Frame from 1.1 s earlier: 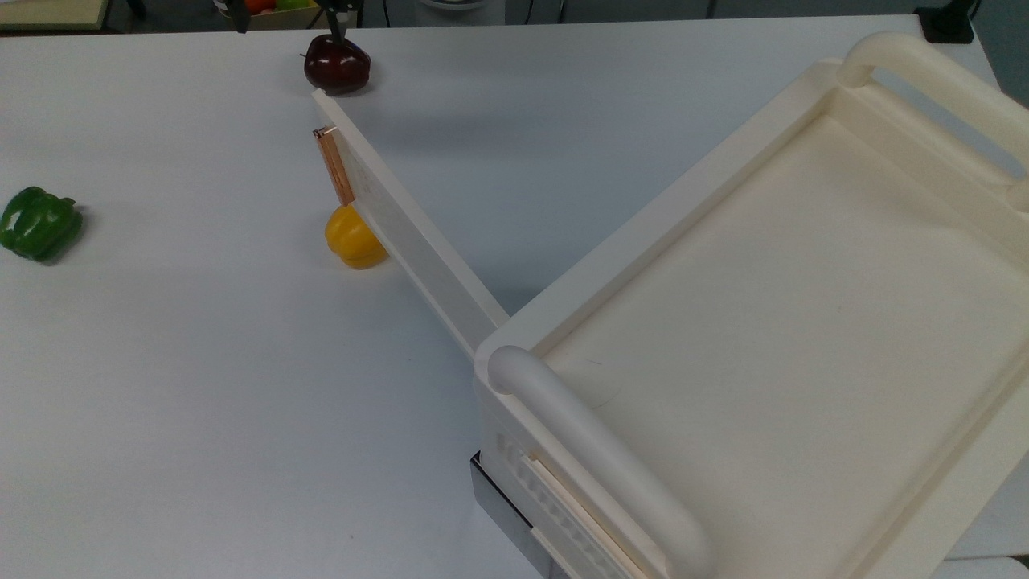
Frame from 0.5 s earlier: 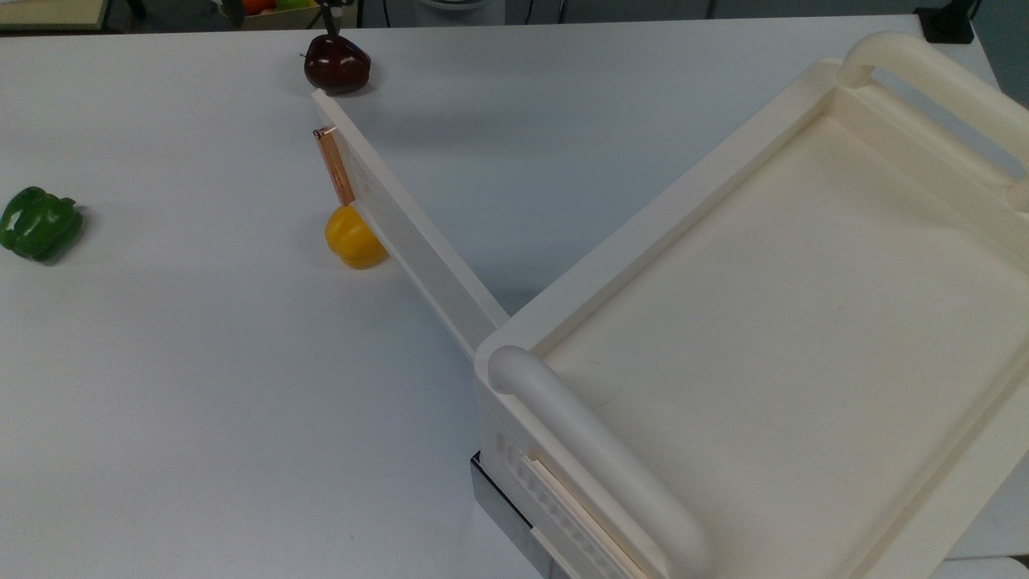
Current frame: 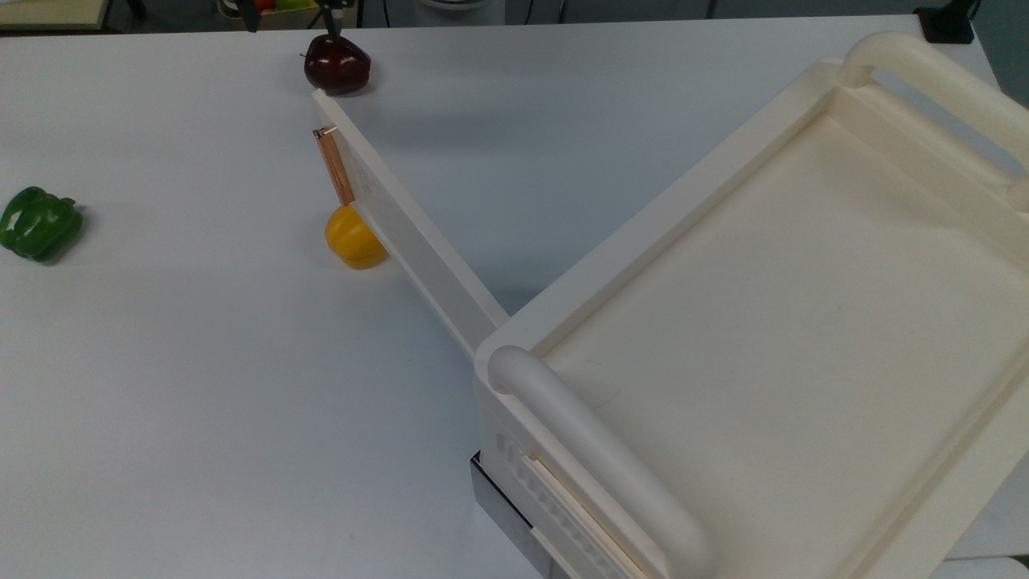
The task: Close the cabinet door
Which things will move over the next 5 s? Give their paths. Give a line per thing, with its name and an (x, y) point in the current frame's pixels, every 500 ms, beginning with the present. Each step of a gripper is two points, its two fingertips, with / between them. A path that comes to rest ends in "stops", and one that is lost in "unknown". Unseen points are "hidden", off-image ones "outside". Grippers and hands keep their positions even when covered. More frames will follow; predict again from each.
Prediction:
white cabinet door with copper handle: (410, 230) (410, 230) (410, 230) (410, 230) (410, 230) (508, 197) (584, 197) (613, 203) (619, 207) (649, 225) hidden
gripper: (264, 27)/(336, 34) (303, 36)/(304, 36) (273, 63)/(274, 63) (242, 153)/(243, 153) (261, 197)/(262, 196) (352, 208)/(352, 207) (449, 211)/(450, 211) (556, 201)/(557, 201) (625, 191)/(625, 190) (674, 225)/(674, 225) (696, 222)/(697, 221)

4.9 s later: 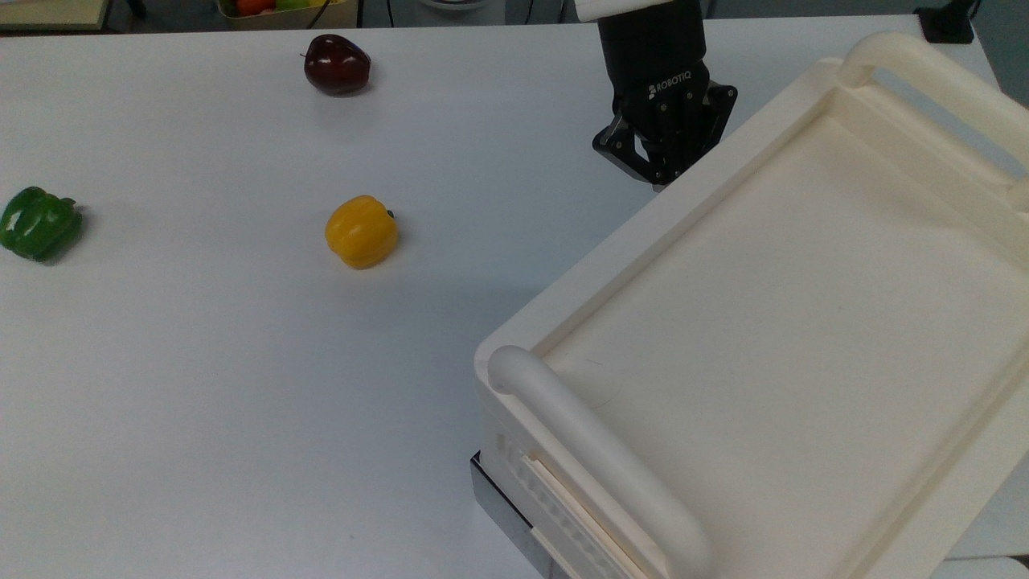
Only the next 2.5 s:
gripper: (689, 221)/(690, 220) (703, 224)/(703, 224) (679, 223)/(680, 223) (533, 141)/(534, 141) (352, 64)/(377, 64) (293, 18)/(379, 23)

